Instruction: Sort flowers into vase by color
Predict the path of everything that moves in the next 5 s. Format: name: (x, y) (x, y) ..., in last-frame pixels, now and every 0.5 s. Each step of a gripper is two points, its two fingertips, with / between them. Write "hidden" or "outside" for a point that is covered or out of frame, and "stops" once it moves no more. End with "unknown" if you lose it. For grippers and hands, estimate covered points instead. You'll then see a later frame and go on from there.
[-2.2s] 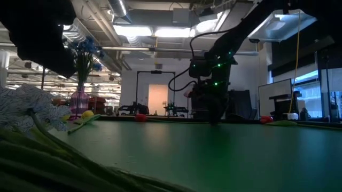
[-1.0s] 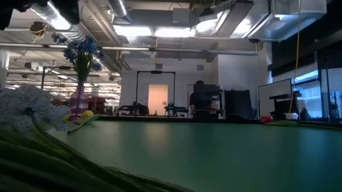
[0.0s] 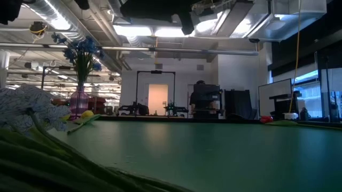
red tulip: hidden hidden hidden (87, 19) (88, 27) (88, 42) (85, 56) (84, 55) (82, 54) stops
robot's left gripper: outside outside (84, 25)/(84, 25) (89, 32)/(89, 32) (88, 42)/(89, 42) (88, 62)/(88, 62) (87, 67)/(89, 67) (80, 66)/(86, 67) (72, 68)/(79, 68) (79, 57)/(81, 51) (78, 39)/(72, 26)
robot's right gripper: (124, 8)/(124, 8) (121, 3)/(134, 16) (113, 15)/(138, 32) (114, 20)/(137, 34) (113, 25)/(135, 38) (114, 27)/(135, 38) (114, 29)/(136, 40) (115, 35)/(137, 45) (146, 70)/(164, 73) (253, 94)/(265, 86) (288, 105)/(296, 99)

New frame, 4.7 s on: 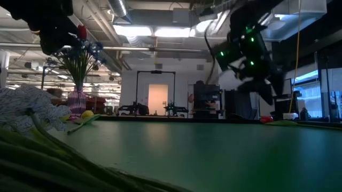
red tulip: (293, 124) (293, 124) (293, 124) (293, 124) (293, 124) (293, 124) (289, 123) (239, 107) (182, 80) (133, 24) (117, 26)
robot's left gripper: (82, 46)/(81, 36) (78, 35)/(69, 21) (74, 49)/(61, 36) (52, 58)/(33, 46) (50, 50)/(28, 36) (50, 51)/(28, 37) (51, 46)/(30, 31) (67, 30)/(51, 15) (81, 38)/(70, 27) outside outside
robot's right gripper: (272, 103)/(281, 96) (286, 108)/(294, 102) (277, 112)/(287, 107) (316, 123)/(329, 116) (309, 127)/(323, 121) (315, 132)/(323, 128) (309, 127)/(310, 126) (237, 104)/(238, 104) (197, 98)/(197, 98) outside outside

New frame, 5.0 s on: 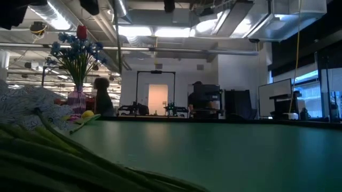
red tulip: (81, 53) (81, 53) (81, 53) (81, 53) (81, 53) (81, 53) (78, 54) (74, 54) (72, 54) (69, 53) (68, 52)
red tulip: (116, 27) (120, 19) (102, 19) (86, 20) (91, 30) (93, 33) (88, 40) (82, 50) (79, 53) (75, 51) (75, 51)
robot's left gripper: outside outside (103, 4)/(103, 4) (90, 24)/(90, 24) (93, 38)/(94, 38) (96, 36)/(96, 36) (89, 48)/(89, 48) (78, 66)/(79, 66) (82, 65)/(87, 66) (68, 59)/(77, 59) (60, 65)/(65, 58)
robot's right gripper: outside outside outside outside outside/(132, 5) outside/(133, 9) outside/(133, 11) (115, 0)/(133, 14) (115, 1)/(133, 15) (115, 2)/(133, 16) (115, 6)/(133, 19)

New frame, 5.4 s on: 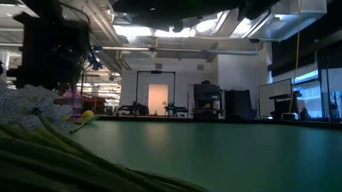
yellow tulip: (62, 119) (69, 118) (84, 72) (102, 30) (118, 17) (136, 10) hidden hidden hidden hidden hidden
yellow tulip: (85, 120) (87, 120) (88, 121) (89, 121) (89, 121) (89, 121) (93, 122) stops
robot's left gripper: (32, 112)/(39, 114) (38, 123)/(41, 126) (57, 86)/(57, 86) (106, 29)/(106, 29) (114, 6)/(114, 6) outside outside (103, 5)/outside (115, 28)/(116, 16) outside outside
robot's right gripper: (115, 3)/(133, 17) (115, 7)/(133, 20) (116, 9)/(134, 20) outside/(124, 21) outside/(124, 6) outside outside outside outside outside outside

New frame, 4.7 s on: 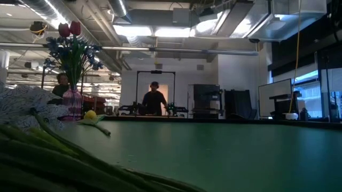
bunch of white flowers: (58, 148) (58, 148) (58, 148) (59, 148) (86, 141) (156, 137) (224, 138) stops
robot's left gripper: outside outside outside outside outside (67, 40)/(67, 40) outside outside outside outside outside

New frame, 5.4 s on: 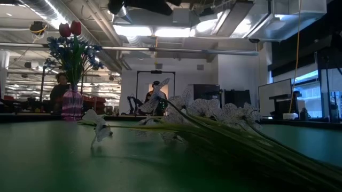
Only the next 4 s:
robot's left gripper: (173, 13)/(181, 5) (176, 10)/(183, 2) (176, 10)/(184, 1) (176, 10)/(184, 1) (176, 10)/(184, 1) (176, 11)/(184, 2) (177, 10)/(185, 1) outside outside

